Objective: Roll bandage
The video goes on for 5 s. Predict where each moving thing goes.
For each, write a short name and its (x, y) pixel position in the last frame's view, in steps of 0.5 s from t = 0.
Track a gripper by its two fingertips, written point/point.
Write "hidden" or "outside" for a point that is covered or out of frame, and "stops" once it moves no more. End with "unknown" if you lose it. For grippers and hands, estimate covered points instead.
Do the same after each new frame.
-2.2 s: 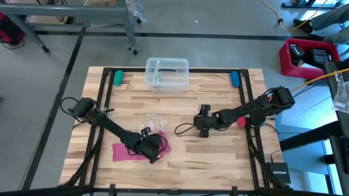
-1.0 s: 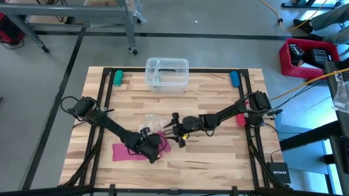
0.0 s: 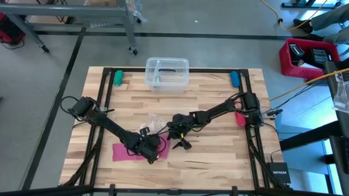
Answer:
pink bandage: (143, 150) (143, 150) (142, 150) (147, 149) (156, 143) (164, 136) (171, 129) (174, 124) (174, 122) (175, 121) (175, 117)
robot's left gripper: (154, 141)/(155, 146) (154, 141)/(155, 146) (154, 141)/(155, 146) (154, 143)/(156, 147) (155, 134)/(157, 142) (170, 120)/(171, 129) (173, 118)/(175, 128) (173, 116)/(175, 125) (174, 109)/(177, 117) (171, 113)/(171, 113) (167, 120)/(167, 120)
robot's right gripper: (173, 150)/(168, 142) (170, 152)/(166, 147) (166, 149)/(166, 149) (173, 143)/(173, 143) (185, 136)/(185, 136) (201, 131)/(201, 131) (192, 118)/(192, 117) (190, 113)/(190, 112) (190, 113)/(190, 112) (192, 110)/(192, 110) (195, 98)/(195, 97)

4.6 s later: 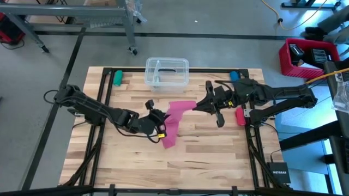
pink bandage: (176, 119) (175, 116) (176, 117) (178, 119) (180, 122) (179, 125) (178, 126) (177, 125) (177, 125) (175, 124) (173, 121)
robot's left gripper: (170, 114)/(170, 115) (167, 121)/(167, 121) (172, 122)/(172, 122) (172, 122)/(173, 129) (164, 119)/(165, 128) (166, 110)/(168, 120) (167, 109)/(169, 118) (169, 111)/(170, 118) (169, 114)/(170, 114) (162, 110)/(162, 110) (158, 106)/(158, 106)
robot's right gripper: (193, 109)/(192, 108) (196, 97)/(196, 96) (195, 103)/(195, 102) (195, 105)/(195, 104) (195, 108)/(195, 107) (190, 118)/(190, 118) (189, 117)/(189, 116) (185, 115)/(185, 114) (186, 118)/(186, 116) (208, 109)/(207, 100) (191, 124)/(190, 116)

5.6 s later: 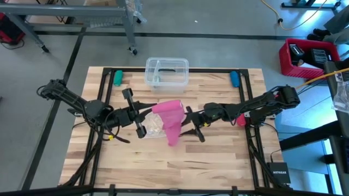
pink bandage: (170, 118) (169, 108) (156, 87) (154, 88) (163, 99) (171, 110) (175, 115) (177, 115) stops
robot's left gripper: (158, 106)/(158, 106) (153, 97)/(153, 97) (126, 64)/(126, 65) (118, 57)/(118, 58) (150, 86)/(150, 87) (158, 96)/(159, 97) (170, 107)/(170, 108) stops
robot's right gripper: (180, 135)/(178, 128) (177, 127)/(177, 126) (181, 125)/(181, 125) (181, 126)/(181, 124) (182, 128)/(180, 119) (198, 126)/(195, 113) (184, 126)/(182, 115) (198, 120)/(197, 111) (200, 126)/(199, 118) (186, 128)/(185, 119) (180, 130)/(179, 121)

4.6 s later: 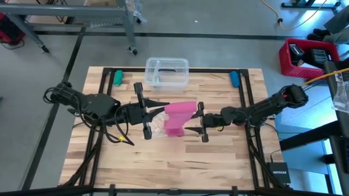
pink bandage: (178, 116) (179, 116) (179, 116) (182, 110) (186, 117) (193, 128) (201, 139) (199, 124) (195, 121) (192, 120) (189, 119)
robot's left gripper: (170, 104)/(170, 105) (170, 104)/(170, 105) (170, 104)/(170, 105) (168, 81)/(168, 82) (171, 85)/(171, 85) (175, 98)/(175, 98) (178, 116)/(178, 116) (182, 135)/(182, 135) (182, 143)/(182, 143) (183, 146)/(183, 146) (181, 134)/(181, 134)
robot's right gripper: (184, 128)/(183, 119) (180, 129)/(179, 120) (180, 126)/(180, 125) (184, 147)/(184, 147) (191, 155)/(191, 155) (203, 160)/(203, 160) (212, 147)/(212, 147) (211, 101)/(211, 101) (204, 58)/(204, 58) (189, 73)/(190, 72) (187, 98)/(190, 89)

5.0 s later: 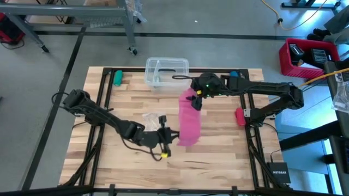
pink bandage: (189, 119) (184, 118) (181, 116) (180, 121) (181, 130) (182, 134) (182, 132) (182, 131) (184, 130) (186, 129) (188, 129)
robot's left gripper: (181, 134)/(181, 134) (175, 129)/(175, 130) (174, 130)/(175, 131) (174, 133)/(175, 133) (174, 134)/(174, 134) (175, 127)/(175, 127) (175, 125)/(175, 126) (175, 125)/(175, 126) (175, 125)/(175, 126) (175, 135)/(175, 136) (168, 148)/(168, 149)
robot's right gripper: (187, 98)/(190, 89) (184, 100)/(188, 92) (181, 89)/(186, 81) (189, 99)/(193, 91) (201, 110)/(203, 100) (201, 133)/(202, 121) (192, 139)/(193, 127) (189, 143)/(189, 134) (188, 142)/(188, 141) (193, 87)/(194, 87) (198, 82)/(201, 77)

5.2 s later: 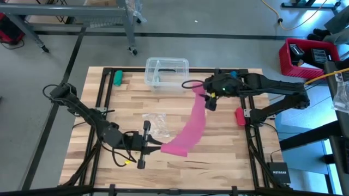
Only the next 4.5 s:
pink bandage: (189, 128) (185, 127) (182, 125) (179, 124) (178, 123) (176, 132) (175, 126) (178, 122) (182, 127) (186, 131)
robot's left gripper: (166, 147)/(166, 147) (167, 144)/(167, 145) (165, 138)/(165, 139) (168, 132)/(168, 133) (166, 132)/(166, 133) (162, 139)/(162, 140) (153, 138)/(153, 139) (156, 104)/(156, 105) (154, 100)/(155, 100) (161, 104)/(161, 104)
robot's right gripper: (200, 94)/(203, 84) (207, 103)/(209, 89) (199, 137)/(196, 121) (189, 144)/(187, 130) (181, 144)/(180, 137) (182, 130)/(182, 130) (182, 130)/(182, 130) (183, 139)/(183, 138) (190, 156)/(189, 156) (197, 159)/(197, 159)

